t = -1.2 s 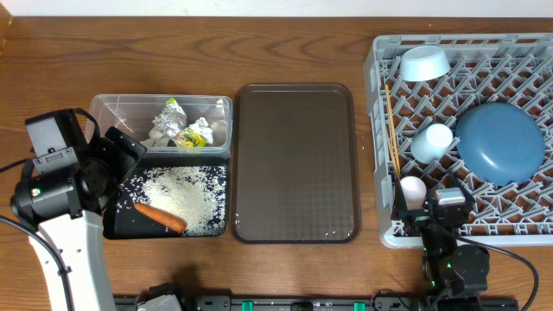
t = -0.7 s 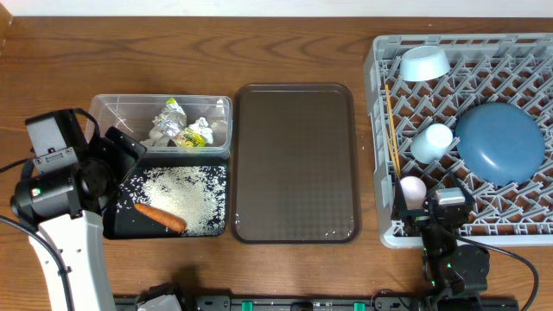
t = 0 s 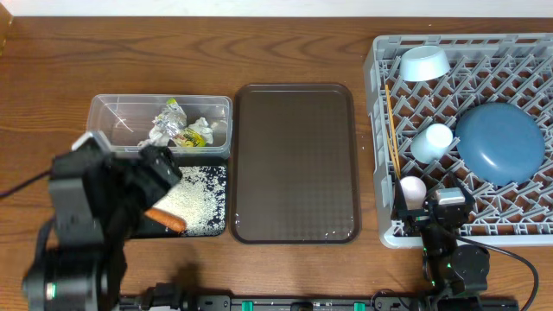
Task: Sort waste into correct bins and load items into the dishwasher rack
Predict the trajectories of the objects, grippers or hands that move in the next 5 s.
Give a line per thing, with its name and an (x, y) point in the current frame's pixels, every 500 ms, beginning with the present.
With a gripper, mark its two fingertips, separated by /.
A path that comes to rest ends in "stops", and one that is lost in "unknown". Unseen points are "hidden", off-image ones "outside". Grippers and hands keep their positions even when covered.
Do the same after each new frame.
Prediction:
left gripper: (143, 152)/(168, 154) (117, 207)/(156, 182) (131, 229)/(169, 206) (140, 211)/(175, 193) (150, 182)/(181, 170) (156, 173)/(194, 169) (157, 173)/(206, 175) stops

